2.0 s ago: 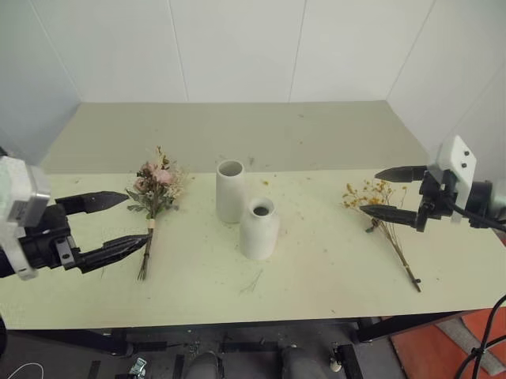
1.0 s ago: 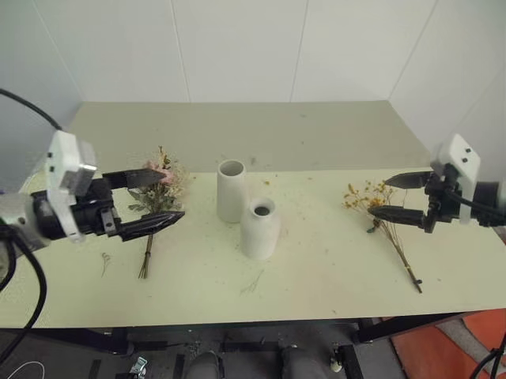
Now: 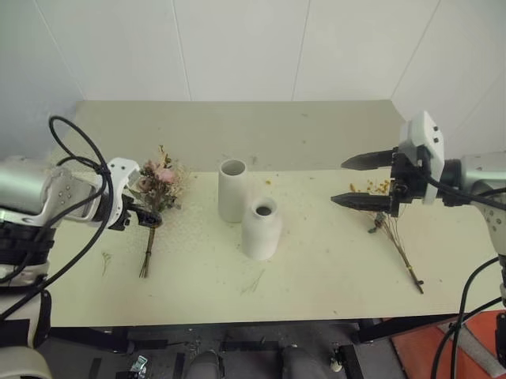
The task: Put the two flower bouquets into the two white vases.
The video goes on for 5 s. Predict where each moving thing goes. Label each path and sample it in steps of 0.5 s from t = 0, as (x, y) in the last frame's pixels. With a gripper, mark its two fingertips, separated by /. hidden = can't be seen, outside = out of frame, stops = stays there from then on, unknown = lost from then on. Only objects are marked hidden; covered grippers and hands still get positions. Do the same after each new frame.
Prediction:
pink rose bouquet: (157, 197) (164, 198) (172, 199) (133, 88) (171, 51) (225, 36) (239, 56) (240, 71) (250, 117) stops
left gripper: (157, 217)/(162, 223) (162, 226)/(166, 231) (164, 228)/(168, 232) (149, 152)/(153, 156) (186, 117)/(191, 121) (231, 100)/(237, 104) (242, 123)/(247, 127) (240, 142)/(245, 145) (208, 159)/(227, 174) (200, 174)/(211, 208) (215, 179)/(225, 215)
right gripper: (341, 165)/(330, 198) (339, 165)/(330, 200) (338, 166)/(329, 201) (327, 172)/(316, 207) (321, 170)/(309, 204) (318, 168)/(304, 203) (320, 170)/(305, 204) (325, 170)/(308, 204) (334, 169)/(317, 202) (378, 200)/(355, 220) (402, 236)/(396, 240)

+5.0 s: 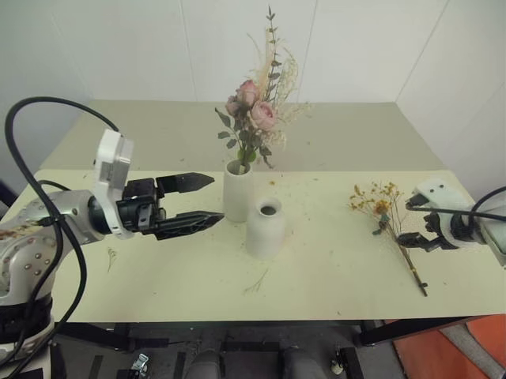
yellow dried flower bouquet: (384, 221) (384, 221) (384, 220) (380, 192) (391, 63) (313, 60) (286, 96) (269, 142) (264, 171) stops
left gripper: (215, 179)/(225, 215) (217, 183)/(226, 219) (216, 184)/(226, 219) (217, 184)/(226, 220) (216, 175)/(224, 212) (211, 171)/(220, 208) (210, 171)/(219, 209) (203, 182)/(208, 221) (193, 188)/(200, 227) (181, 194)/(191, 232) (168, 200)/(182, 236)
right gripper: (402, 236)/(396, 240) (404, 250)/(399, 256) (403, 252)/(399, 257) (394, 229)/(390, 232) (350, 138)/(347, 142) (281, 139)/(277, 143) (268, 176)/(265, 180) (265, 190)/(259, 201) (294, 192)/(283, 212) (333, 193)/(320, 217) (373, 193)/(357, 222)

